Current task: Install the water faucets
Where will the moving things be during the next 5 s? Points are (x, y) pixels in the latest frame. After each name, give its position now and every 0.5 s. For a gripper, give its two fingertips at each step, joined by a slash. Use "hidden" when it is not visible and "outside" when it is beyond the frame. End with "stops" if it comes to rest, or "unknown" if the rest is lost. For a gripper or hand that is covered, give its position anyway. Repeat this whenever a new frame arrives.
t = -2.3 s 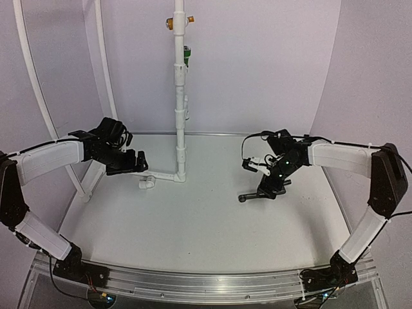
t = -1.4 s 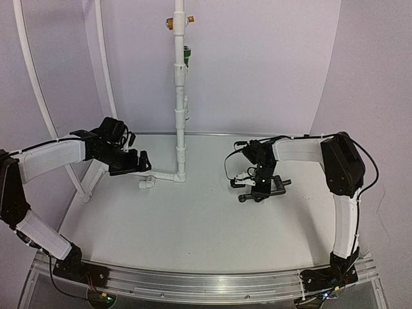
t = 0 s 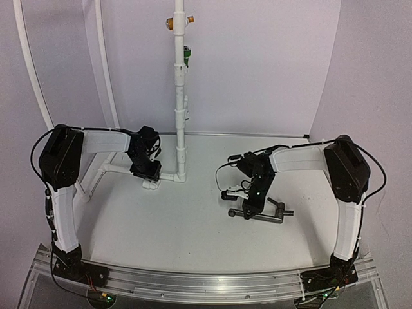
white plastic pipe fitting: (151, 183) (157, 193) (161, 205) (163, 204) (168, 203) (176, 148) (180, 124) stops
robot's left gripper: (147, 177)/(158, 180) (157, 187)/(168, 192) (154, 199)/(172, 211) (157, 201)/(170, 211) (162, 201)/(174, 210) (182, 131)/(195, 129) (183, 138)/(186, 125) (185, 126)/(179, 111) (184, 124)/(178, 109) (185, 125)/(179, 110) (185, 128)/(180, 112)
robot's right gripper: (242, 222)/(242, 220) (237, 225)/(239, 218) (233, 212)/(236, 202) (236, 205)/(239, 196) (238, 203)/(241, 194) (228, 156)/(231, 146) (212, 134)/(214, 120) (179, 136)/(185, 118) (168, 143)/(176, 128) (168, 139)/(177, 125) (169, 137)/(175, 128)

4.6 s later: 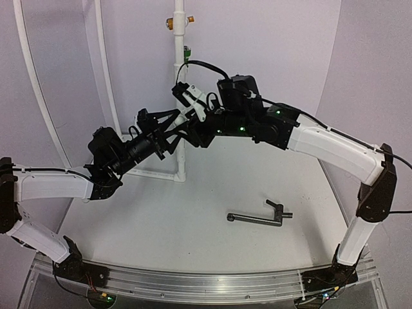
white plastic pipe fitting: (182, 123) (181, 125) (200, 134) (209, 152) (213, 175) (209, 209) (208, 202) (211, 210) (208, 216) (205, 219) (204, 217)
robot's left gripper: (185, 126)/(179, 111) (185, 128)/(180, 113) (166, 138)/(167, 113) (141, 130)/(156, 115) (167, 150)/(177, 149) (179, 181)/(181, 198) (191, 213)/(190, 241) (194, 204)/(195, 235) (198, 203)/(199, 230) (201, 208)/(202, 228) (200, 210)/(202, 224)
robot's right gripper: (168, 139)/(177, 125) (170, 137)/(175, 129) (182, 147)/(186, 140) (211, 164)/(208, 166) (220, 174)/(215, 173) (213, 215)/(207, 209) (213, 210)/(206, 204) (216, 217)/(209, 212) (213, 226)/(206, 220) (211, 227)/(203, 221) (210, 229)/(201, 222)

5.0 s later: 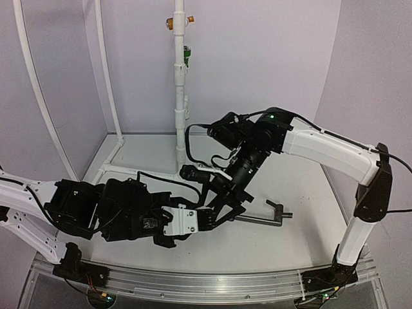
white plastic pipe fitting: (203, 217) hidden hidden hidden hidden hidden (172, 202) stops
dark metal faucet: (265, 216) (265, 216) (265, 216) (265, 216) (265, 216) (265, 216) (265, 216) (265, 217) (256, 205) (247, 147) (237, 123)
robot's left gripper: (200, 208)/(202, 223) (171, 177)/(176, 187) (153, 183)/(160, 189) (161, 194)/(167, 200) (164, 196)/(170, 202) (163, 194)/(176, 208) (160, 166)/(183, 183) (155, 165)/(180, 183) (154, 158)/(180, 173) (182, 150)/(206, 167) (214, 147)/(235, 166)
robot's right gripper: (211, 228)/(199, 218) (223, 170)/(224, 162) (228, 179)/(235, 167) (232, 182)/(240, 169) (233, 183)/(241, 170) (233, 184)/(241, 171) (229, 224)/(232, 212) (241, 229)/(241, 225) (231, 194)/(231, 193) (242, 103)/(242, 103) (235, 102)/(236, 103)

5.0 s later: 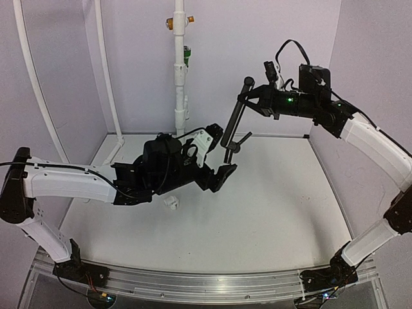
dark metal faucet: (237, 123) (233, 123) (230, 128) (231, 132) (220, 152) (219, 179) (222, 185) (223, 188) (223, 187) (226, 172) (222, 168)
robot's left gripper: (214, 147)/(235, 166) (222, 143)/(233, 153) (218, 135)/(233, 145) (224, 142)/(230, 146) (211, 161)/(216, 167) (211, 189)/(214, 196) (216, 195)/(219, 201) (216, 197)/(218, 204) (215, 191)/(220, 205) (196, 169)/(206, 198) (194, 165)/(205, 192)
robot's right gripper: (235, 102)/(236, 103) (232, 102)/(232, 104) (231, 106)/(231, 108) (231, 98)/(234, 109) (250, 132)/(257, 118) (252, 175)/(241, 147) (234, 194)/(224, 176) (231, 196)/(224, 185) (230, 195)/(226, 189) (232, 176)/(230, 170) (232, 171)/(228, 165)

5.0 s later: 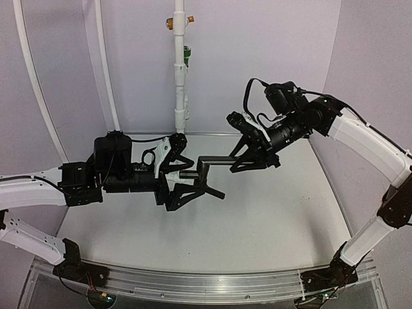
dark metal faucet: (222, 168) (222, 167) (222, 167) (223, 173) (224, 180) (223, 182) (223, 182) (221, 183) (221, 182) (231, 184) (245, 186)
robot's left gripper: (194, 165)/(205, 192) (205, 181)/(210, 196) (207, 176)/(213, 190) (209, 178)/(212, 185) (209, 183)/(211, 190) (208, 185)/(210, 192) (207, 184)/(210, 192) (206, 184)/(208, 191) (203, 180)/(207, 190) (171, 162)/(189, 178) (159, 179)/(177, 186)
robot's right gripper: (232, 171)/(228, 165) (232, 170)/(228, 165) (232, 170)/(228, 165) (232, 170)/(228, 165) (230, 182)/(218, 166) (225, 193)/(213, 176) (219, 194)/(211, 182) (220, 198)/(210, 183) (218, 194)/(214, 188) (229, 193)/(227, 188) (239, 198)/(239, 193)

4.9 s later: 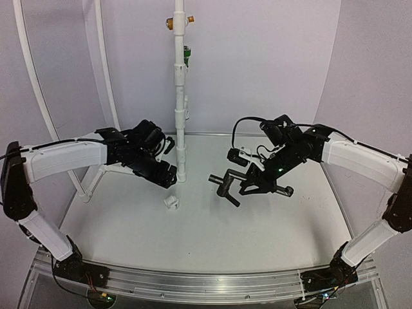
white plastic pipe fitting: (172, 202) (172, 202) (172, 202) (175, 194) (177, 168) (182, 148) (182, 137) (180, 131) (183, 130) (185, 130) (186, 129)
dark metal faucet: (244, 185) (248, 190) (248, 192) (248, 184) (250, 168) (250, 144) (244, 130) (239, 128) stops
robot's left gripper: (156, 173)/(176, 181) (164, 194)/(177, 201) (167, 200)/(179, 207) (170, 203)/(176, 206) (177, 158)/(183, 159) (188, 152)/(191, 149) (188, 142)/(187, 139) (188, 137)/(186, 134) (191, 135)/(189, 132) (193, 136)/(190, 133) (195, 135)/(194, 132)
robot's right gripper: (238, 197)/(238, 192) (243, 204)/(243, 199) (242, 205)/(241, 200) (243, 200)/(242, 196) (246, 188)/(244, 182) (242, 154)/(241, 145) (234, 143)/(233, 134) (228, 134)/(228, 126) (226, 131)/(226, 122) (226, 132)/(226, 124) (228, 129)/(228, 122)

